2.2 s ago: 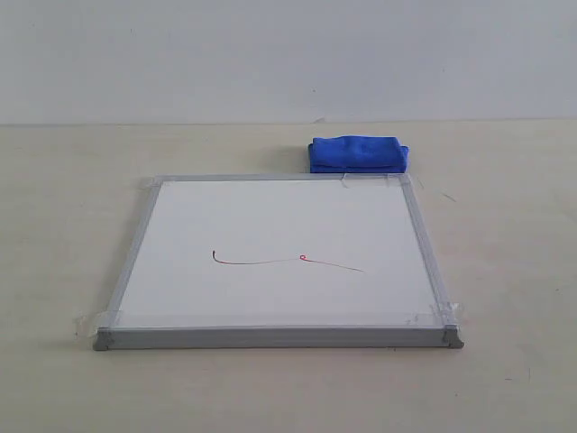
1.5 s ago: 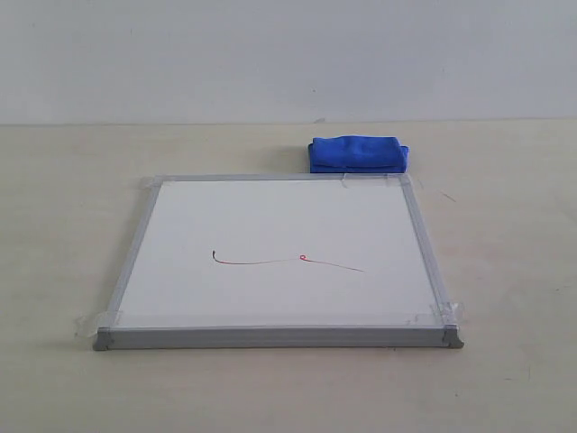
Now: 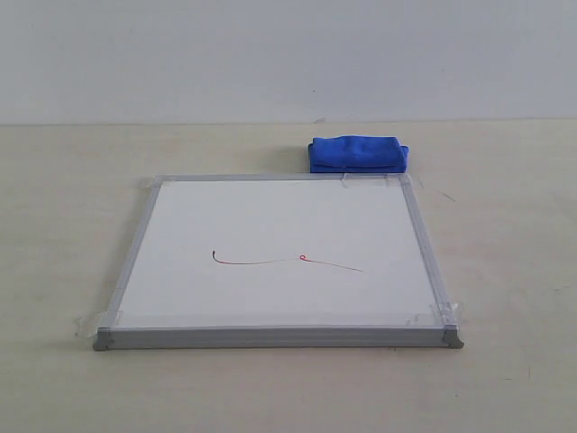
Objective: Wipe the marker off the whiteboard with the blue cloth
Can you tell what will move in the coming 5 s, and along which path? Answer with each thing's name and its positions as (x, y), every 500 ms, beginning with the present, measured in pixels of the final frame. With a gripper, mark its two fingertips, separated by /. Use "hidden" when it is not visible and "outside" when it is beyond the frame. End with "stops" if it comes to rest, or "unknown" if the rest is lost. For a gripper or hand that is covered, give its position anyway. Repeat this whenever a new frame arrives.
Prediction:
robot's right gripper: outside outside outside outside (423, 38)/(423, 38) (379, 58)/(379, 58) (351, 126)/(373, 99) (335, 162)/(362, 128) (327, 169)/(355, 136) (329, 168)/(360, 137) (338, 165)/(362, 140)

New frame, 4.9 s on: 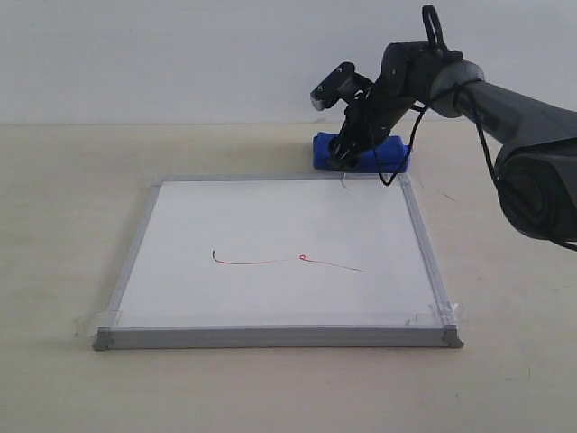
blue cloth: (361, 152) (359, 142) (357, 132) (360, 130) (379, 161) (366, 210) (320, 254) (374, 233) (320, 254) (378, 240) (354, 266)
robot's right gripper: (336, 166)/(361, 140) (347, 161)/(358, 149) (348, 137)/(353, 132) (324, 123)/(331, 120) (346, 155)/(353, 151) (351, 220)/(359, 215) (307, 262)/(315, 257) (347, 232)/(355, 228) (286, 272)/(292, 265) (369, 243)/(377, 237) (310, 292)/(315, 285)

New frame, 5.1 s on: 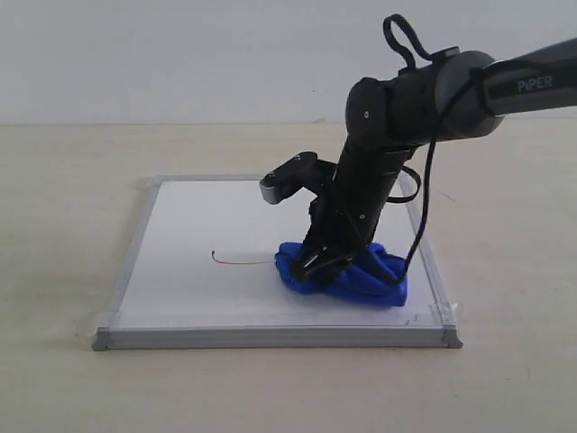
blue cloth: (343, 273) (305, 274) (267, 275) (244, 268) (281, 227) (202, 294) (266, 216) (251, 224) (248, 219) (232, 229) (209, 248)
robot's right gripper: (320, 278)/(327, 272) (269, 288)/(275, 281) (279, 219)/(286, 213) (221, 237)/(227, 229) (258, 240)/(265, 233) (178, 310)/(184, 300) (243, 224)/(249, 219) (179, 295)/(184, 286) (233, 223)/(240, 217) (173, 280)/(179, 272) (231, 220)/(238, 214)

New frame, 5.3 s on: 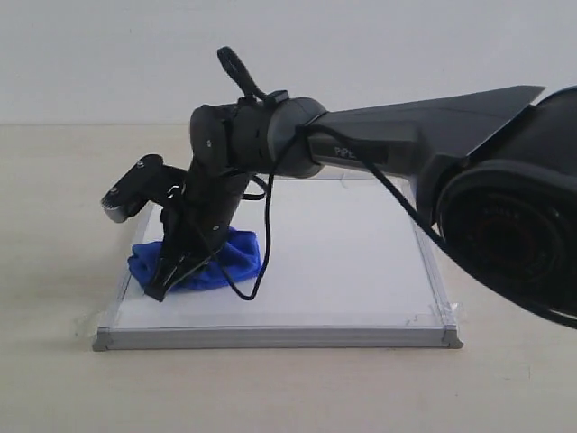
blue cloth: (196, 260) (216, 252) (237, 243) (223, 280) (348, 185) (416, 172) (446, 213) (466, 241) (464, 250) (477, 247) (467, 248)
robot's right gripper: (173, 282)/(179, 274) (234, 224)/(240, 217) (231, 229)/(237, 222) (189, 303)/(195, 295) (287, 168)/(294, 162) (457, 197)/(468, 195) (449, 219)/(469, 220) (441, 217)/(452, 218) (454, 221)/(464, 223) (452, 218)/(462, 219) (447, 220)/(457, 223)

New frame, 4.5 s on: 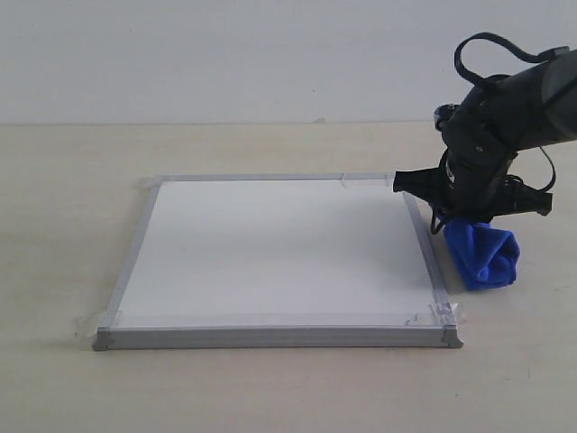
blue cloth: (477, 247) (467, 248) (464, 248) (463, 246) (461, 242) stops
robot's right gripper: (452, 218)/(462, 219) (447, 220)/(457, 223) (441, 219)/(451, 221) (406, 209)/(482, 225) (408, 163)/(484, 134) (404, 195)/(472, 160) (428, 191)/(456, 177) (453, 147)/(453, 147) (454, 204)/(454, 204) (471, 228)/(471, 228) (466, 220)/(466, 220)

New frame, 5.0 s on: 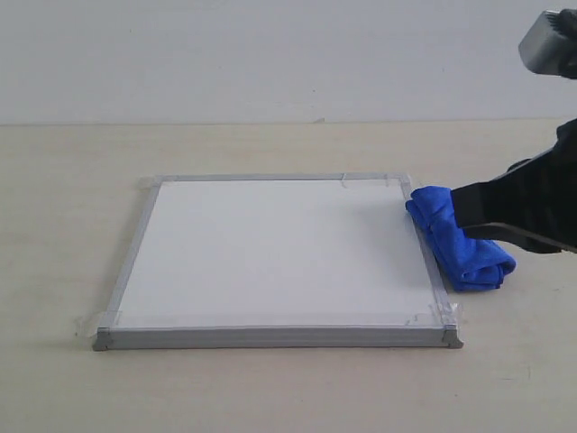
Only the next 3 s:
robot's right gripper: (466, 220)/(466, 220) (541, 241)/(541, 241) outside outside stops

